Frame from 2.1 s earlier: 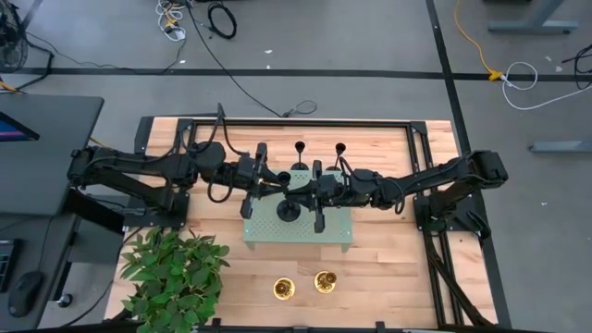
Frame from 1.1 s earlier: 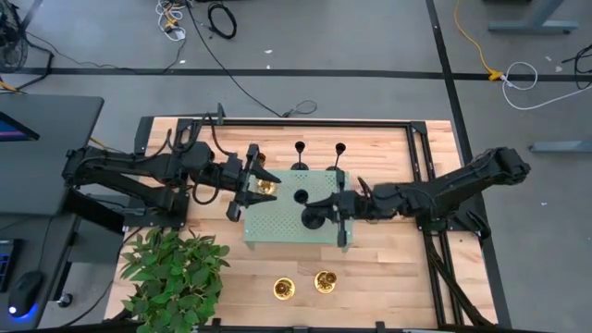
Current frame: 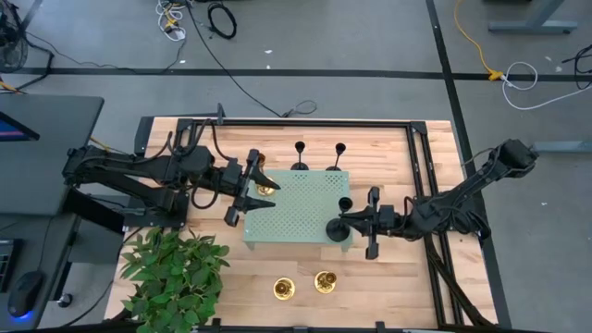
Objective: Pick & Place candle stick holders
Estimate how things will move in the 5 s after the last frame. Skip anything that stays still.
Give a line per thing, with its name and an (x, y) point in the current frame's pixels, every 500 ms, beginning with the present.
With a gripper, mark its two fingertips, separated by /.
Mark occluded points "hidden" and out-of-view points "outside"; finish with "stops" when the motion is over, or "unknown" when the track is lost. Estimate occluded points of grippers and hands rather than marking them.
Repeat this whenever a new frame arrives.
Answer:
robot's right gripper: (339, 217)/(339, 217) (335, 220)/(335, 220) (333, 223)/(333, 223) (332, 220)/(332, 220) (331, 223)/(331, 219) (331, 222)/(333, 214) (339, 220)/(344, 206) (353, 204)/(361, 191) (370, 193)/(376, 182) (374, 178)/(381, 167) (365, 174)/(370, 163)

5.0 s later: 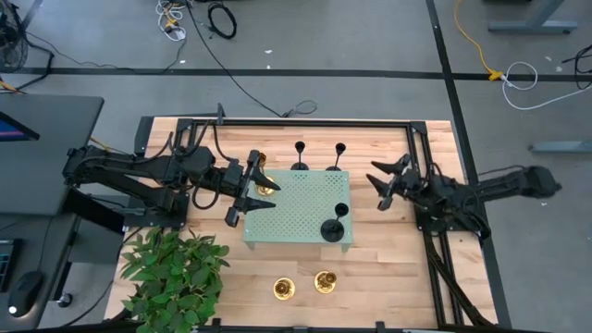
black candlestick holder: (337, 162) (337, 162) (337, 162) (337, 162) (337, 162) (337, 162) (336, 161) (336, 159) (336, 153) (338, 139) (338, 140)
robot's right gripper: (365, 174)/(370, 163) (366, 162)/(369, 152) (364, 156)/(367, 147) (351, 154)/(352, 146) (344, 159)/(345, 150) (333, 161)/(334, 152) (330, 156)/(331, 154) (331, 153)/(331, 152) (335, 146)/(335, 145) (335, 128)/(335, 127) (336, 121)/(336, 120)

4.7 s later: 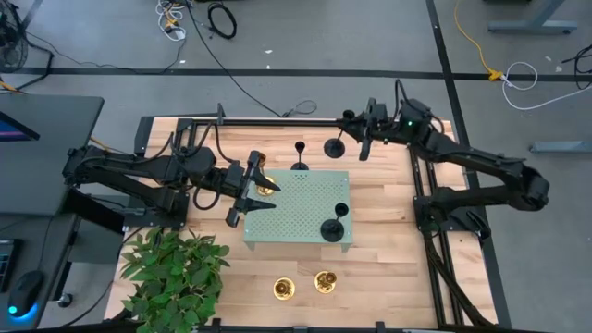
black candlestick holder: (339, 134) (337, 144) (335, 158) (322, 176) (313, 193) (310, 202) (306, 204) (304, 205) stops
robot's left gripper: (281, 192)/(277, 206) (281, 192)/(277, 206) (281, 192)/(277, 206) (281, 192)/(277, 206) (294, 191)/(291, 205) (303, 196)/(300, 209) (309, 199)/(306, 212) (311, 203)/(309, 215) (310, 210)/(310, 210) stops
robot's right gripper: (336, 124)/(336, 123) (335, 125)/(335, 124) (331, 148)/(331, 147) (314, 168)/(314, 167) (305, 189)/(305, 187) (306, 196)/(306, 194) (298, 201)/(298, 200) (298, 203)/(298, 201) (299, 205)/(298, 202) (304, 209)/(302, 202) (305, 204)/(303, 198)

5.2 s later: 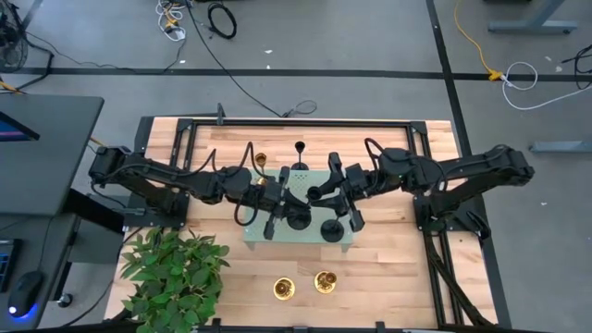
black candlestick holder: (303, 208) (303, 214) (301, 216) (300, 218) (299, 219) (302, 217) (304, 217) (304, 220) (301, 219) stops
robot's left gripper: (310, 212)/(310, 212) (308, 216)/(308, 216) (306, 226)/(306, 226) (307, 232)/(307, 232) (305, 221)/(305, 221) (303, 218)/(303, 218) (311, 220)/(311, 220) (310, 221)/(310, 221) (305, 225)/(305, 225) (307, 221)/(307, 221) (306, 219)/(306, 221)
robot's right gripper: (310, 203)/(308, 197) (318, 202)/(316, 195) (339, 193)/(337, 186) (347, 187)/(345, 181) stops

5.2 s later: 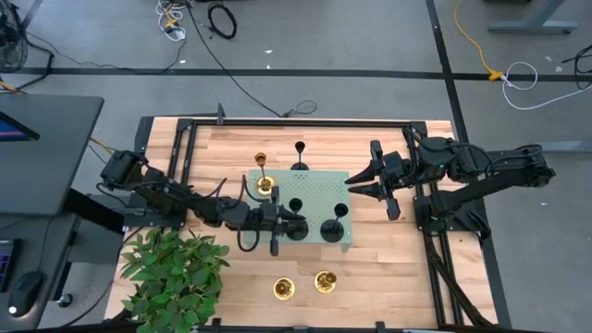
robot's left gripper: (306, 220)/(306, 222) (306, 220)/(306, 222) (304, 219)/(304, 222) (304, 213)/(304, 227) (293, 211)/(294, 227) (271, 193)/(275, 209) (247, 175)/(253, 189) (239, 148)/(247, 159) (248, 138)/(256, 149) (255, 135)/(261, 146) (269, 139)/(274, 150)

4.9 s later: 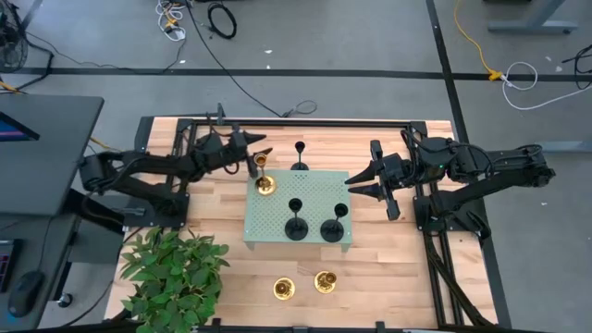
robot's left gripper: (267, 138)/(272, 149) (275, 138)/(278, 148) (285, 144)/(286, 154) (292, 144)/(292, 154) (298, 146)/(298, 156) (302, 144)/(302, 154) (303, 145)/(303, 154) (304, 146)/(305, 155) (304, 147)/(305, 152) (304, 146)/(304, 151) (300, 139)/(301, 144)

